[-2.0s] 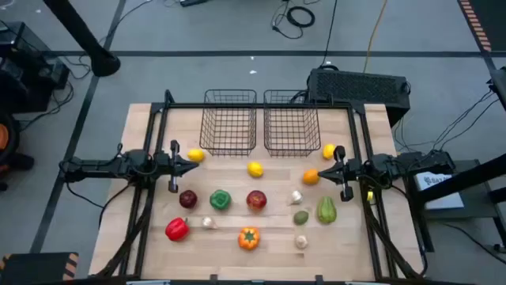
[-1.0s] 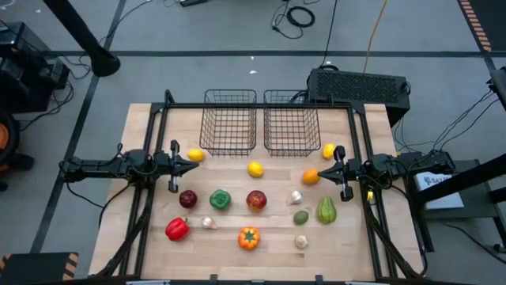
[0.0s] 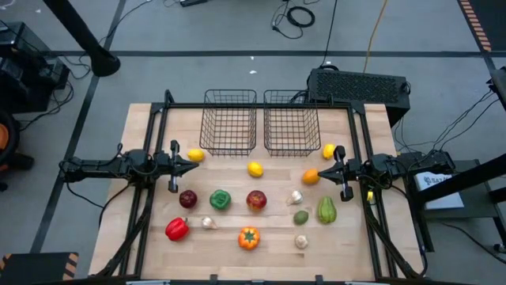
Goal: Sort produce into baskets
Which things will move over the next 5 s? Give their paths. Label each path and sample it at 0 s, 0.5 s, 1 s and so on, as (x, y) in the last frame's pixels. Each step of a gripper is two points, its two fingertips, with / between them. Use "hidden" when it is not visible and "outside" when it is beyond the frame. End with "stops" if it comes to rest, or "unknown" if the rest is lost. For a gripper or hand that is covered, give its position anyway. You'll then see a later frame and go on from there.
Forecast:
robot's left gripper: (199, 165)/(199, 166) (199, 165)/(199, 166) (199, 165)/(199, 166) (199, 165)/(199, 166) (199, 165)/(199, 166) (199, 165)/(199, 166) (183, 149)/(183, 149) (159, 119)/(158, 119) (212, 159)/(212, 159) (213, 166)/(213, 167) (219, 172)/(219, 172)
robot's right gripper: (318, 174)/(318, 174) (318, 174)/(318, 174) (318, 174)/(318, 174) (318, 174)/(318, 174) (318, 174)/(318, 174) (318, 174)/(318, 174) (318, 174)/(318, 174) (318, 174)/(318, 174) (316, 176)/(316, 176) (321, 163)/(321, 163) (305, 165)/(305, 165)

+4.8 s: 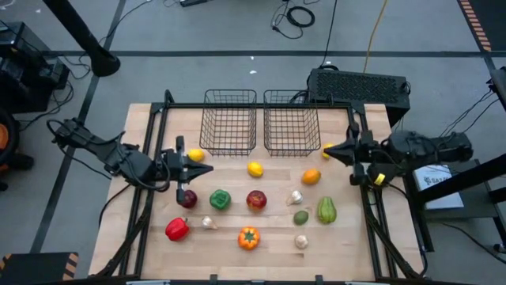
red apple: (256, 200) (256, 200) (256, 200) (256, 200) (256, 200) (256, 200) (255, 199) (253, 198) (252, 194) (270, 158) (290, 119)
robot's left gripper: (215, 168)/(215, 169) (224, 183)/(224, 183) (232, 190)/(232, 191) (232, 193)/(232, 195) stops
robot's right gripper: (321, 151)/(321, 151) (284, 187)/(284, 187) (267, 197)/(267, 195) (257, 199)/(257, 194) (257, 198)/(258, 192) (257, 198)/(257, 192) (254, 196)/(255, 192) (254, 195)/(254, 195) (252, 189)/(252, 188) (272, 160)/(272, 160) (292, 114)/(292, 113)

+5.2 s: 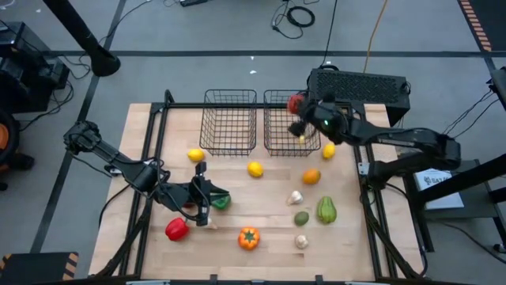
robot's left gripper: (229, 192)/(229, 194) (229, 192)/(229, 194) (229, 192)/(229, 194) (229, 192)/(229, 194) (227, 190)/(227, 192) (215, 193)/(216, 195) (220, 194)/(222, 203) (226, 194)/(225, 205) stops
robot's right gripper: (297, 100)/(297, 99) (296, 101)/(296, 100) (295, 103)/(296, 102) (296, 98)/(303, 93) (288, 149)/(291, 139) (285, 203)/(284, 191) (274, 204)/(272, 193) (272, 199)/(271, 187) stops

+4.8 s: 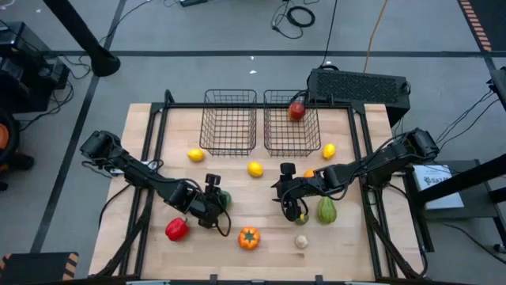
green bell pepper: (221, 200) (220, 199) (220, 180) (211, 147) (213, 126) (218, 130) (218, 140) stops
robot's left gripper: (225, 195)/(223, 203) (223, 197)/(222, 199) (225, 188)/(225, 190) (203, 139)/(204, 141) (215, 121)/(216, 124) (220, 121)/(220, 123) (220, 133)/(221, 135) (219, 131)/(222, 136) (220, 125)/(223, 131) (230, 154)/(232, 161) (238, 171)/(240, 178)
robot's right gripper: (272, 198)/(271, 187) (272, 198)/(271, 187) (272, 198)/(271, 187) (272, 198)/(271, 187) (268, 197)/(267, 186) (266, 201)/(264, 189) (267, 201)/(265, 189) (268, 200)/(266, 189) (269, 200)/(268, 189) (269, 198)/(269, 187) (272, 188)/(274, 178)

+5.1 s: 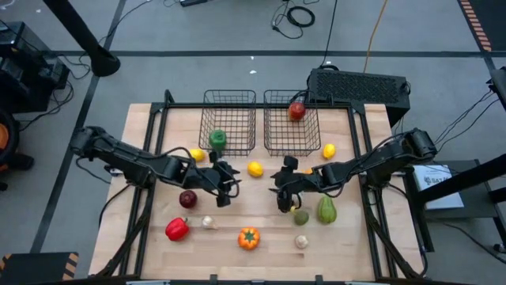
yellow lemon: (255, 169) (255, 169) (253, 169) (252, 172) (248, 179) (247, 180) (246, 179) (247, 181) (249, 184) (257, 176) (267, 165)
robot's right gripper: (268, 189)/(270, 178) (259, 186)/(264, 173) (255, 180)/(262, 167) (251, 179)/(258, 166) (253, 190)/(257, 176) (247, 187)/(252, 173) (245, 184)/(250, 170) (244, 183)/(247, 173) (247, 192)/(246, 180) (268, 179)/(266, 168) (267, 168)/(270, 156)

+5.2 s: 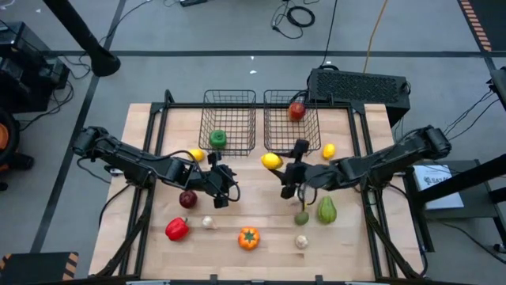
yellow lemon: (271, 161) (279, 144) (287, 111) stops
robot's left gripper: (236, 174)/(237, 182) (237, 174)/(238, 182) (237, 174)/(238, 182) (238, 174)/(239, 182) (239, 174)/(240, 182) (239, 174)/(240, 182) (236, 175)/(237, 183) (236, 176)/(237, 184) (229, 175)/(231, 182) (207, 189)/(209, 196) (188, 196)/(192, 203)
robot's right gripper: (270, 167)/(273, 154) (283, 138)/(290, 127) (285, 116)/(291, 107) (281, 113)/(288, 105) (282, 117)/(289, 109) (281, 116)/(291, 104) (289, 129)/(299, 116) (307, 159)/(315, 145) (299, 185)/(300, 167) (302, 193)/(302, 174) (302, 195)/(302, 176)

